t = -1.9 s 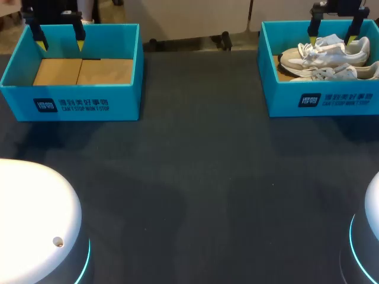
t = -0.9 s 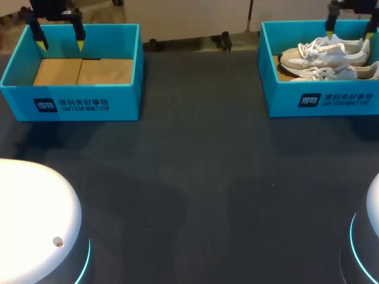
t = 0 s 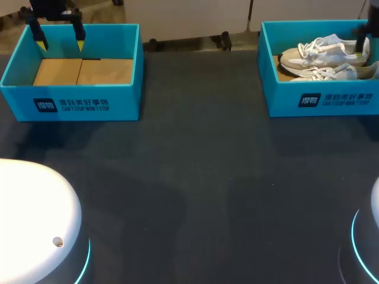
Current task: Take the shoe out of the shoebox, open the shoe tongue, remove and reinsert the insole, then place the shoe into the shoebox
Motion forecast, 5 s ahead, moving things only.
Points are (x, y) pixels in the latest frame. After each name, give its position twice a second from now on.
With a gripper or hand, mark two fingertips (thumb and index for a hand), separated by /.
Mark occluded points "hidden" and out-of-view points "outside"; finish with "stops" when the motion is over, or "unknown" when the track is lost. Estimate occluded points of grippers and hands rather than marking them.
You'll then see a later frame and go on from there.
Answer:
white sneaker: (333, 79) (333, 79) (333, 79) (333, 79) (334, 78) (335, 70) (339, 54) (340, 35) (338, 32) (312, 45) (276, 74)
robot's right gripper: (361, 59)/outside (368, 66)/outside (372, 71)/outside (370, 77)/outside (372, 82)/outside (378, 70)/outside outside outside outside (369, 39)/(373, 38) (336, 69)/(340, 68)

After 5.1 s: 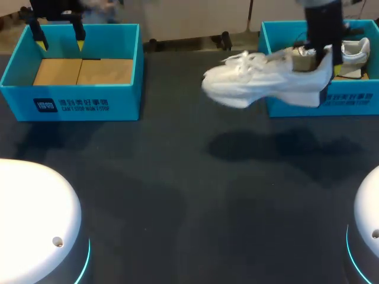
white sneaker: (269, 80) (253, 103) (237, 125) (226, 141) (218, 150) (210, 170) (210, 181) stops
black insole with white logo: hidden hidden hidden (229, 143) (221, 152) (213, 171) (212, 182) stops
hand on the left: outside outside outside (148, 61)/(131, 68) (142, 65)/(131, 71) (142, 62)/(131, 71) (142, 60)/(131, 71) (141, 60)/(131, 71) (141, 63)/(131, 73) (139, 59)/(130, 73) (152, 54)/(145, 66)
robot's right gripper: (329, 76)/(333, 75) (298, 117)/(303, 117) (292, 138)/(297, 138) (292, 138)/(297, 138) (281, 149)/(286, 148) (269, 165)/(272, 164) (264, 175)/(268, 175) (255, 177)/(270, 177) (248, 158)/(281, 153) (249, 154)/(278, 137) (253, 158)/(276, 135)

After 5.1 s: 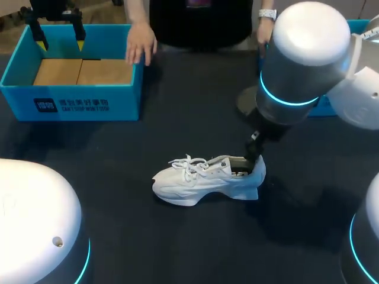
hand on the left: (155, 53)/(147, 65) (153, 73)/(149, 90) (153, 75)/(146, 93) (152, 76)/(143, 96) (152, 75)/(144, 94) (152, 75)/(144, 93) (152, 75)/(144, 93) (152, 75)/(144, 93) (144, 46)/(131, 57) (121, 6)/(114, 9) (158, 13)/(140, 18)
hand on the right: (262, 57)/(275, 63) (266, 74)/(280, 77) (266, 75)/(280, 78) stops
robot's right gripper: (253, 159)/(274, 135) (264, 162)/(270, 134) (275, 163)/(273, 134) (283, 166)/(281, 139) (291, 179)/(286, 150) (280, 183)/(276, 156) (264, 187)/(261, 161) (246, 191)/(244, 165) (241, 192)/(240, 170) stops

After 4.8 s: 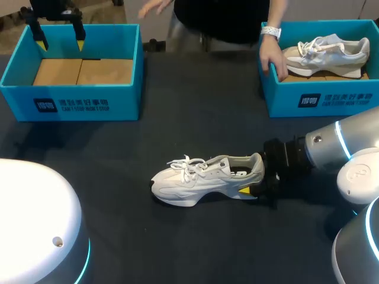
hand on the left: (158, 13)/(140, 18) outside (162, 15)/(155, 13) outside outside outside outside outside outside outside outside
hand on the right: (266, 73)/(281, 80) (266, 73)/(281, 80) (226, 22)/(233, 27) (209, 21)/(216, 26) (192, 20)/(200, 25) outside outside outside outside outside outside
robot's left gripper: (49, 49)/(79, 48) (61, 67)/(93, 64) (83, 89)/(116, 85) (112, 115)/(146, 112) (140, 131)/(174, 126) (165, 146)/(199, 141) (179, 153)/(213, 152) (183, 152)/(217, 150) (192, 155)/(226, 155) (205, 162)/(237, 166) (201, 169)/(232, 173)

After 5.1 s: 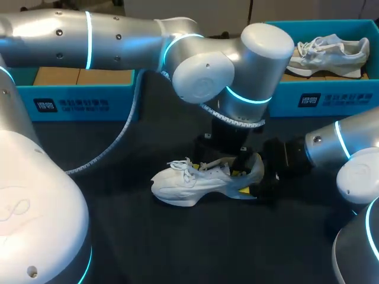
robot's left gripper: (198, 169)/(229, 173) (190, 168)/(218, 171) (196, 165)/(201, 166) (188, 165)/(190, 165) (168, 173)/(175, 174) (147, 180)/(173, 182) (149, 170)/(180, 177) (161, 150)/(190, 167) (187, 137)/(204, 163) (200, 135)/(207, 165) (211, 139)/(214, 162)

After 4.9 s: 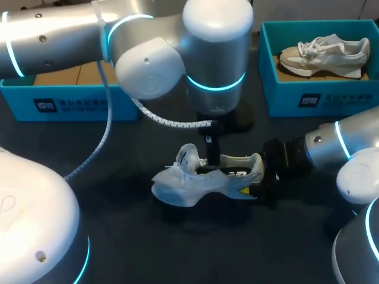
black insole with white logo: (210, 180) (210, 180) (210, 180) (210, 180) (210, 180) (210, 180) (210, 180) (210, 179) (210, 176) (209, 173) (211, 172)
robot's left gripper: (209, 136)/(213, 164) (222, 153)/(222, 159) (224, 165)/(224, 165) (226, 176)/(226, 176) (222, 177)/(222, 184) (222, 178)/(222, 187) (220, 181)/(220, 183) (219, 180)/(219, 182) (218, 173)/(218, 173) (216, 163)/(216, 164) (225, 162)/(225, 163)

